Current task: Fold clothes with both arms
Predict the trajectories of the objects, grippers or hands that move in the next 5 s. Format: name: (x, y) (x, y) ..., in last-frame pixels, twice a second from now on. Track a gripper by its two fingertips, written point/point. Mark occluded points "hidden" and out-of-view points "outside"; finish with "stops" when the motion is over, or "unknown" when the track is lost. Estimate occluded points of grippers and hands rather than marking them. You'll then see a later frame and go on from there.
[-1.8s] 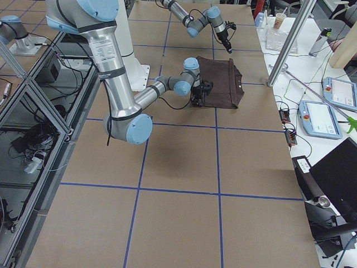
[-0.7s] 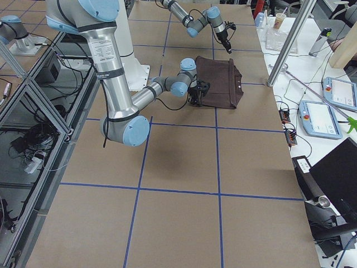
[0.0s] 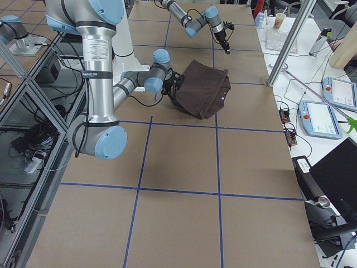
dark brown shirt: (201, 89) (188, 92) (186, 93) (186, 93) (188, 91) (192, 86) (200, 80) (209, 77) (213, 78) stops
robot's left gripper: (227, 53)/(228, 54) (217, 50)/(219, 51) (200, 53)/(202, 53) (190, 62)/(192, 63) (188, 65)/(190, 66) (194, 60)/(194, 60) (212, 52)/(212, 52) (233, 54)/(233, 54) (240, 58)/(240, 58) (231, 51)/(235, 51) (222, 45)/(226, 43)
robot's right gripper: (169, 94)/(169, 94) (144, 87)/(142, 91) (157, 80)/(152, 91) (174, 82)/(168, 94) (176, 83)/(170, 95) (177, 84)/(170, 96) (177, 83)/(170, 95) (177, 79)/(171, 92) (180, 76)/(174, 88) (185, 76)/(180, 87) (182, 79)/(179, 89)

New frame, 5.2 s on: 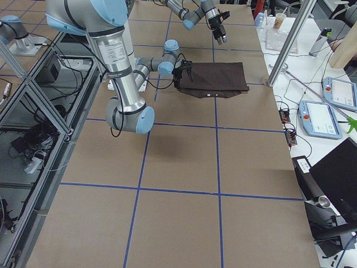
robot's right gripper: (180, 79)/(178, 89) (177, 81)/(178, 90) (176, 84)/(179, 92) (179, 88)/(183, 96) (181, 96)/(185, 103) (183, 88)/(186, 96) (185, 83)/(180, 92) (181, 85)/(175, 91) (184, 85)/(178, 91) stops

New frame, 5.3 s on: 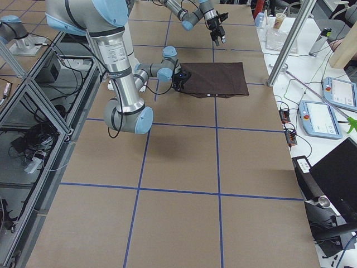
dark brown shirt: (213, 79) (212, 79) (212, 79) (212, 80) (211, 80) (211, 80) (211, 80) (210, 80) (204, 81) (196, 82) (195, 82)
robot's left gripper: (218, 46)/(223, 44) (217, 46)/(223, 44) (196, 52)/(201, 50) (180, 58)/(185, 60) (176, 62)/(181, 64) (177, 63)/(179, 65) (177, 64)/(178, 65) (177, 64)/(177, 64) (176, 60)/(176, 60) (167, 52)/(167, 52) (174, 51)/(174, 51)
robot's right gripper: (183, 88)/(180, 92) (181, 87)/(181, 88) (181, 83)/(180, 83) (180, 83)/(180, 83) (180, 83)/(180, 83) (180, 82)/(180, 83) (180, 81)/(180, 82) (180, 81)/(179, 82) (177, 82)/(177, 82) (163, 76)/(163, 77) (175, 74)/(175, 74)

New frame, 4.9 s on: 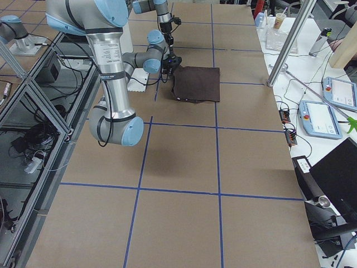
dark brown shirt: (195, 82) (199, 83) (201, 83) stops
robot's left gripper: (171, 51)/(171, 51) (190, 51)/(190, 51) (203, 56)/(203, 56) (223, 57)/(224, 58) (222, 44)/(226, 47) (216, 34)/(215, 39) (221, 8)/(218, 14) outside outside outside outside
robot's right gripper: (172, 73)/(171, 74) (193, 77)/(193, 78) (202, 80)/(201, 81) (217, 84)/(214, 88) (226, 79)/(219, 90) (225, 99)/(221, 111) (231, 129)/(231, 143) (229, 146)/(232, 162) (222, 153)/(223, 170) (214, 157)/(215, 175) (207, 161)/(206, 179)

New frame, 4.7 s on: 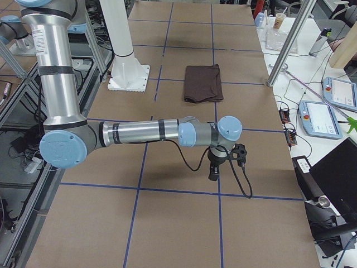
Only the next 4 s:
robot's right gripper: (212, 159)/(211, 177) (205, 160)/(204, 179) (203, 161)/(201, 179) stops

